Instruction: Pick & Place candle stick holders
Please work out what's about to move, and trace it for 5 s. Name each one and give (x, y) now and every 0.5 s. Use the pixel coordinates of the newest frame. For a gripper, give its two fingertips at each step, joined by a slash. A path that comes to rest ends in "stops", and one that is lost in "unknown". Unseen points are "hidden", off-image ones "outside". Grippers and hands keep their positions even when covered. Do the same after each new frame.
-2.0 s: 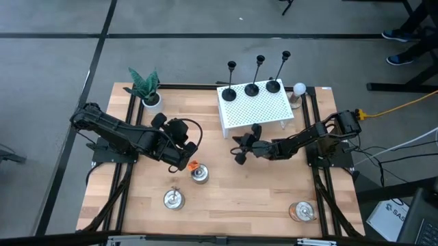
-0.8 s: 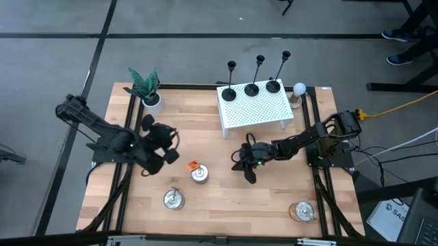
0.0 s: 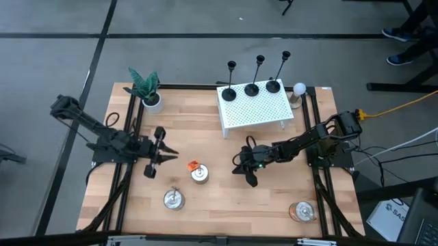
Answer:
robot's left gripper: (179, 154)/(178, 157) (179, 134)/(179, 136) (178, 127)/(178, 130) (176, 127)/(177, 129) stops
robot's right gripper: (233, 173)/(233, 172) (233, 173)/(233, 172) (233, 173)/(233, 172) (233, 173)/(233, 172) (233, 173)/(233, 172) (236, 180)/(236, 180) (236, 180)/(236, 179) (236, 180)/(236, 179) (236, 180)/(236, 179) (234, 176)/(234, 176) (246, 177)/(246, 177)

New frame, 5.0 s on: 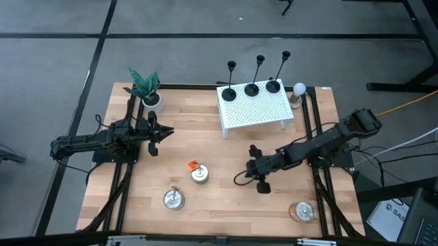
robot's right gripper: (246, 177)/(246, 177) (273, 186)/(273, 186) (285, 195)/(285, 195) (286, 199)/(286, 198) (289, 206)/(289, 205) (295, 209)/(290, 204) (305, 213)/(287, 199) (304, 220)/(289, 202) (301, 223)/(289, 203) (304, 225)/(295, 205) (306, 227)/(299, 205)

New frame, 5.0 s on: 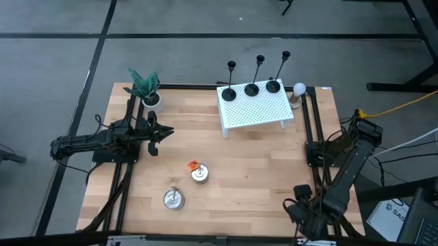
robot's right gripper: (306, 227)/(299, 205) (303, 222)/(298, 201) (303, 218)/(300, 196) (299, 214)/(297, 193) (300, 214)/(298, 193) (299, 214)/(298, 193) (300, 218)/(299, 197) (302, 220)/(301, 199) (301, 219)/(301, 198) stops

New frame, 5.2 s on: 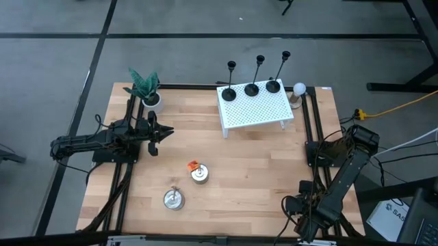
robot's right gripper: (300, 216)/(301, 196) (299, 215)/(301, 195) (298, 215)/(298, 195) (298, 208)/(300, 188) (294, 204)/(298, 185) (289, 207)/(293, 189) (281, 201)/(285, 183) (272, 186)/(277, 169) (258, 171)/(264, 156) (253, 167)/(259, 152) (252, 168)/(257, 152)

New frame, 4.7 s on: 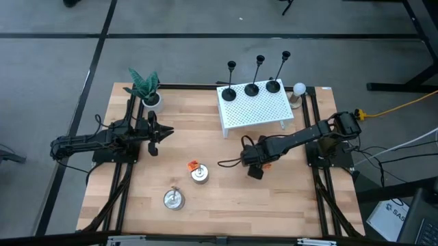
robot's right gripper: (253, 167)/(258, 151) (252, 168)/(257, 152) (252, 168)/(257, 152) (244, 169)/(249, 153) (244, 169)/(248, 153) (254, 176)/(256, 159) (253, 176)/(255, 160) (250, 176)/(253, 160) (256, 179)/(259, 163) (256, 178)/(258, 161) (256, 175)/(258, 159)

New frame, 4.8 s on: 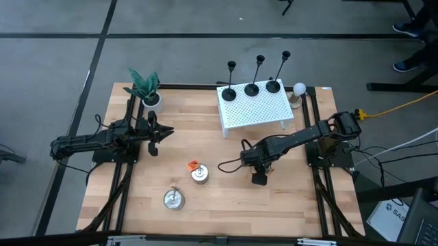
orange jar with silver lid: (264, 165) (265, 165) (265, 165) (266, 163) (268, 159) (271, 153) (275, 144) (284, 132) (285, 120) (284, 114) (283, 112)
robot's right gripper: (256, 177)/(259, 161) (255, 175)/(258, 159) (256, 174)/(259, 159) (261, 175)/(263, 161) (260, 172)/(259, 156) (262, 165)/(260, 148) (263, 155)/(264, 137) (270, 137)/(277, 122) (269, 122)/(282, 113) (271, 115)/(282, 104) (269, 112)/(280, 100)

